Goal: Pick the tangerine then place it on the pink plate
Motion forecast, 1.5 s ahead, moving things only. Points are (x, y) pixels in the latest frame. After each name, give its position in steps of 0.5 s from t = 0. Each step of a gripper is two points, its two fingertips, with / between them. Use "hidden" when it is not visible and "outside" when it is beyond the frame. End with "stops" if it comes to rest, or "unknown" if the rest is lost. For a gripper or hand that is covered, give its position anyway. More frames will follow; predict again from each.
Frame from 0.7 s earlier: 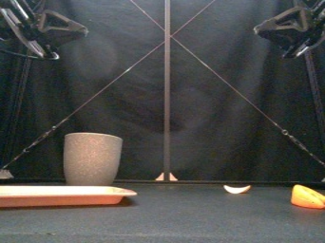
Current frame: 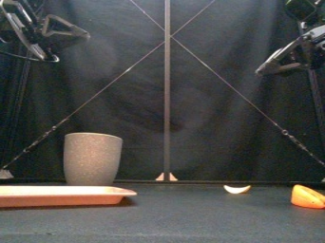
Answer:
left gripper: (89, 36)/(88, 39) (91, 39)/(90, 42) (91, 42)/(90, 45) (91, 42)/(90, 45)
right gripper: (256, 72)/(258, 75) (253, 114)/(273, 116) (269, 155)/(314, 156) (275, 179)/(323, 180)

